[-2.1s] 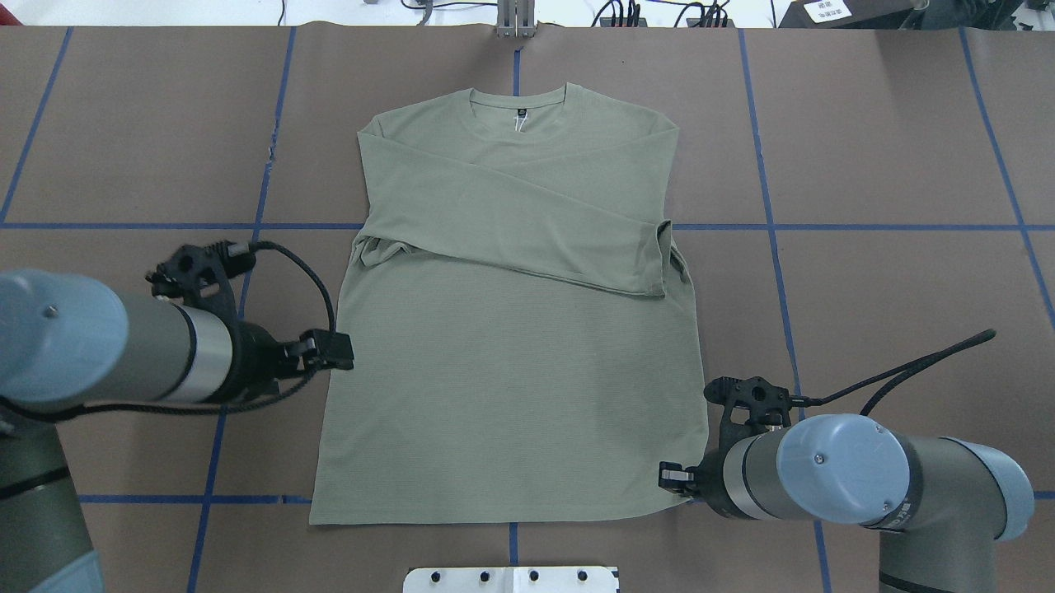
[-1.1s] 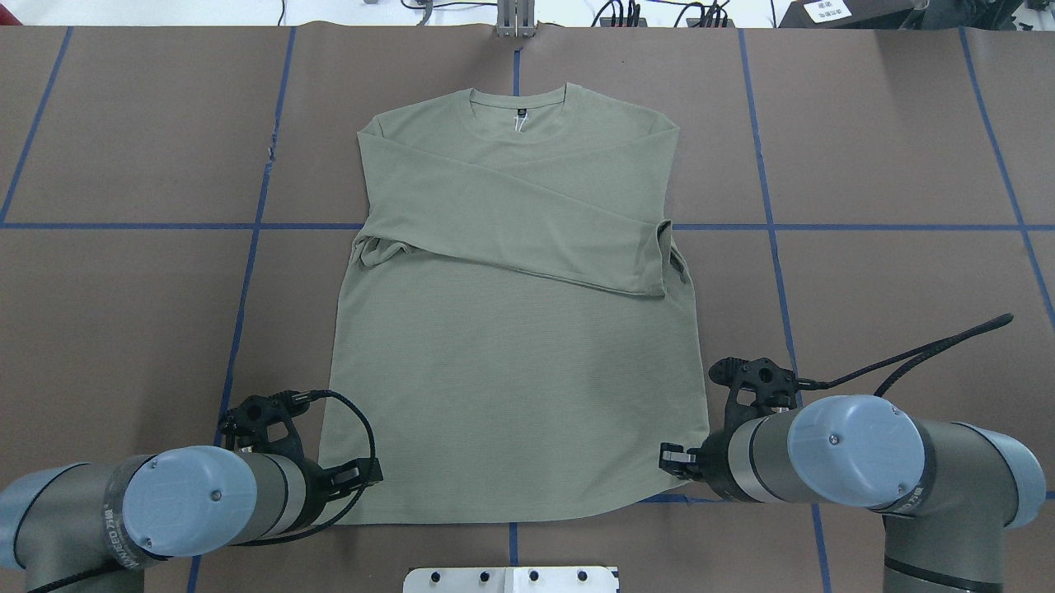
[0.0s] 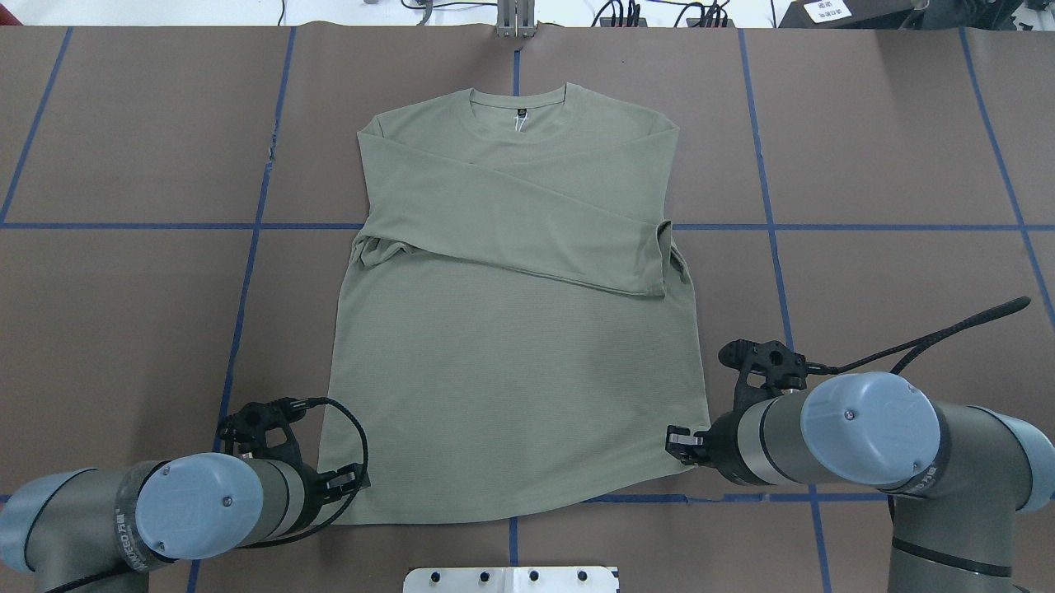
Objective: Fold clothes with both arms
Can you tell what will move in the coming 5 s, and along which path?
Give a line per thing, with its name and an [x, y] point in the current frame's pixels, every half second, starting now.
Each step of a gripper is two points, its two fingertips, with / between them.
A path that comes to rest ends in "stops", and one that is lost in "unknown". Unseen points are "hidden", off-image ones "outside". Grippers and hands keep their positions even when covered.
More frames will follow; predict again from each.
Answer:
olive green long-sleeve shirt: [516, 308] [516, 308] [516, 308] [516, 308] [516, 308] [515, 315] [526, 359] [536, 406] [530, 388] [529, 349] [530, 323]
robot's left gripper: [301, 501]/[355, 482] [305, 503]/[353, 487] [315, 505]/[348, 494] [327, 503]/[339, 499] [329, 507]/[330, 506] [302, 516]/[304, 515] [308, 562]/[310, 562] outside outside [320, 445]/[322, 444] [313, 317]/[315, 316]
robot's right gripper: [685, 455]/[689, 456] [685, 453]/[689, 454] [688, 450]/[692, 451] [690, 449]/[694, 450] [691, 447]/[695, 448] [718, 457]/[722, 458] [754, 518]/[758, 519] outside [770, 535]/[775, 536] [723, 377]/[727, 378] [707, 262]/[711, 264]

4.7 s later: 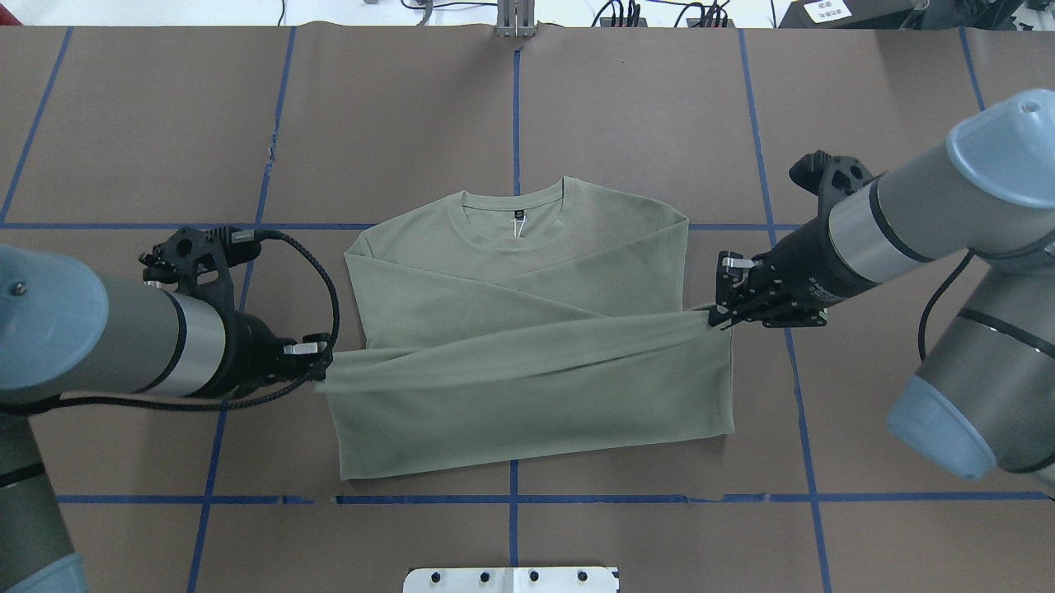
olive green long-sleeve shirt: [531, 329] [529, 318] [529, 309] [529, 300] [529, 298] [529, 299] [529, 301] stops
robot's left gripper: [319, 370]/[321, 369] [316, 290]/[318, 289] [317, 243]/[319, 243] [318, 233]/[320, 233] [333, 227]/[335, 227] [349, 216]/[350, 215] [326, 203]/[348, 194] [307, 203]/[365, 177] stops
robot's right gripper: [712, 318]/[716, 320] [705, 226]/[708, 228] [695, 186]/[699, 188] [687, 173]/[691, 175] [681, 171]/[685, 173] [668, 180]/[672, 182] [658, 174]/[682, 186] [663, 201]/[718, 225] [684, 313]/[741, 329] [687, 347]/[744, 360] [699, 355]/[720, 360]

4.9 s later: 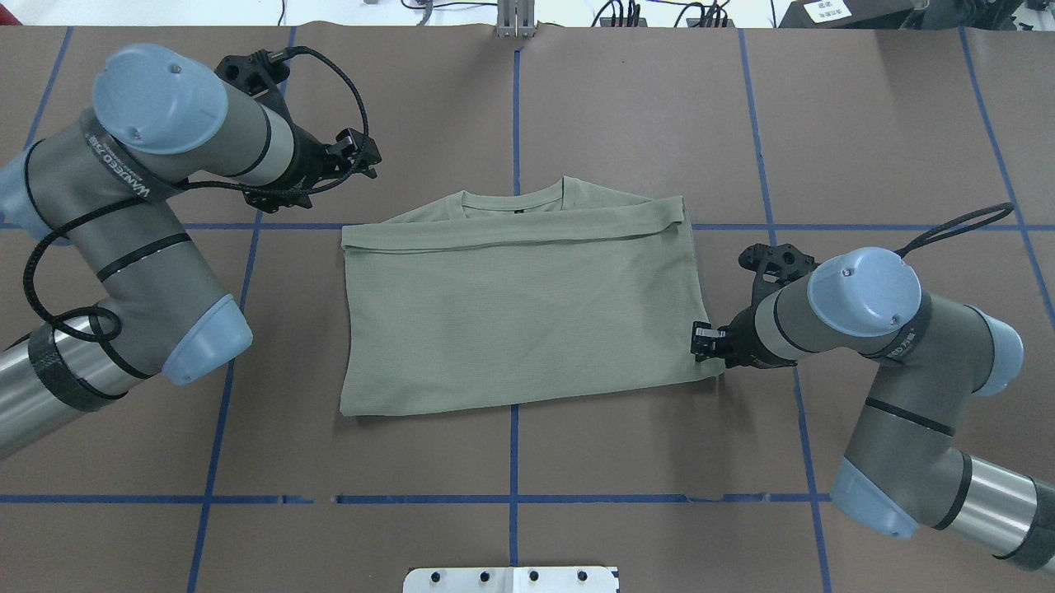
olive green long-sleeve shirt: [529, 301] [554, 316] [579, 331] [611, 360] [653, 407] [666, 422] stops
robot's left gripper: [311, 198]/[370, 172] [312, 198]/[371, 171] [313, 196]/[372, 169] [313, 197]/[373, 169] [312, 198]/[372, 171] [317, 206]/[378, 180] [377, 320]/[438, 295] [434, 444]/[495, 419] [442, 453]/[501, 430] [442, 441]/[496, 419] [441, 429]/[487, 410]
robot's right gripper: [694, 353]/[730, 361] [709, 357]/[710, 358] [757, 384]/[758, 384] [809, 491]/[811, 491] outside [787, 591]/outside [747, 437]/[814, 458] [732, 353]/[795, 378] [735, 337]/[797, 364] stops

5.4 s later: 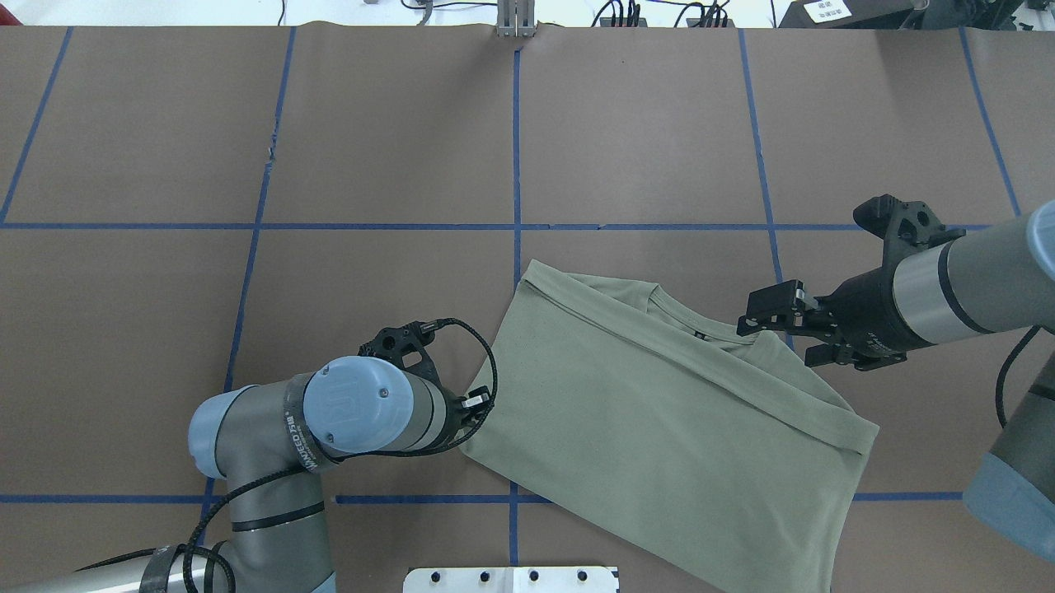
olive green long-sleeve shirt: [666, 422] [665, 421] [659, 418] [614, 389] [570, 352] [533, 311] [522, 291] [516, 276] stops
robot's left gripper: [452, 426]/[472, 416] [462, 424]/[464, 423] [449, 390]/[450, 389] [412, 302]/[413, 302] [399, 227]/[401, 226] [398, 158]/[400, 157] [424, 106]/[426, 105] [432, 91]/[434, 90] [406, 78]/[452, 59] [368, 112]/[421, 93] [308, 157]/[362, 142]
robot's right gripper: [741, 328]/[802, 357] [743, 328]/[805, 356] [747, 319]/[808, 348] [745, 312]/[806, 342] [746, 309]/[807, 338] [746, 307]/[807, 337] [747, 304]/[808, 335] [746, 303]/[807, 333] [744, 298]/[805, 328] [733, 309]/[796, 331] [656, 317]/[724, 327]

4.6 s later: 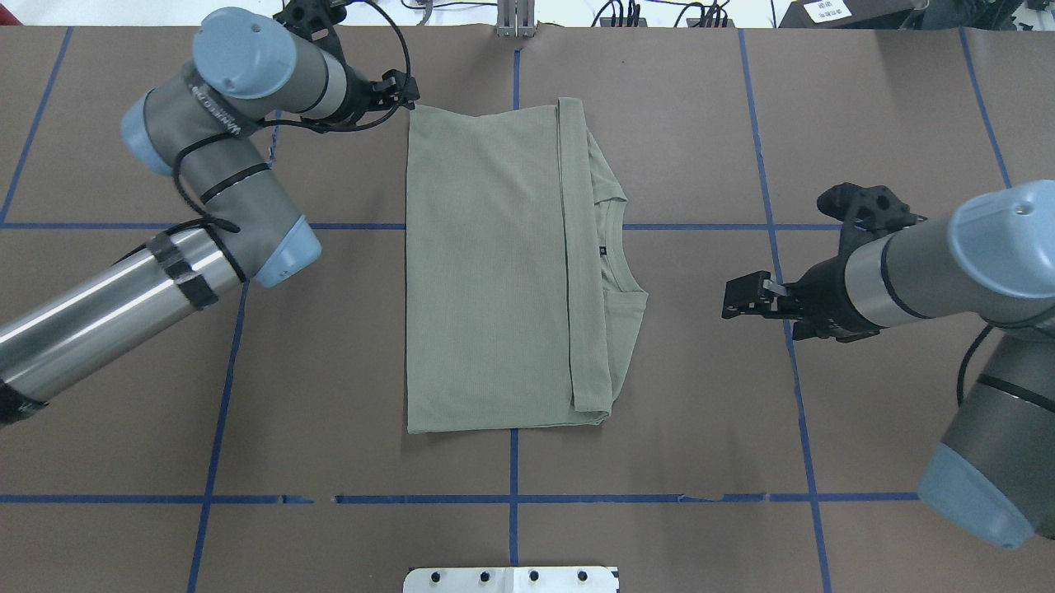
robot's left gripper: [357, 121]/[410, 103] [300, 163]/[355, 149] [264, 187]/[320, 177] [262, 191]/[318, 181] [264, 194]/[320, 184] [265, 195]/[321, 185] [270, 198]/[325, 189] [274, 199]/[329, 189] [285, 206]/[340, 196] [291, 206]/[346, 195] [292, 211]/[347, 201]
robot's right gripper: [725, 310]/[789, 330] [644, 321]/[712, 328] [580, 347]/[645, 343] [557, 375]/[619, 364] [563, 384]/[623, 370] [571, 389]/[631, 374] [575, 394]/[635, 379] [587, 395]/[647, 379] [622, 393]/[683, 374] [670, 388]/[731, 367] [624, 340]/[686, 318]

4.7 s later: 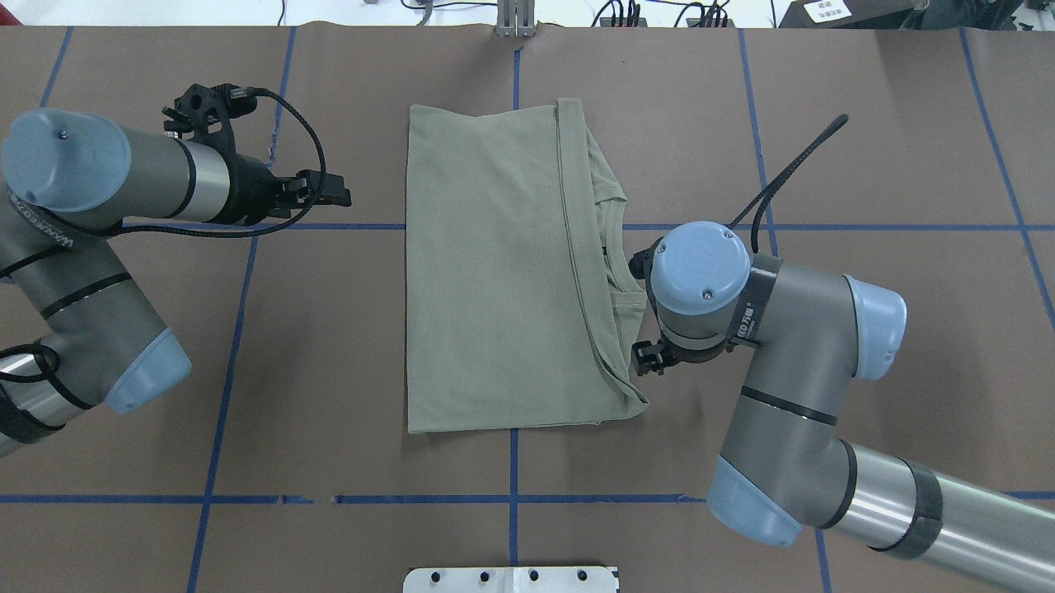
robot's right gripper: [662, 371]/[724, 349] [587, 321]/[648, 299] [574, 329]/[631, 307] [583, 339]/[639, 318] [589, 343]/[646, 322] [593, 346]/[649, 326] [599, 349]/[655, 329] [612, 335]/[670, 317] [646, 324]/[704, 308] [663, 294]/[725, 278] [612, 250]/[673, 233]

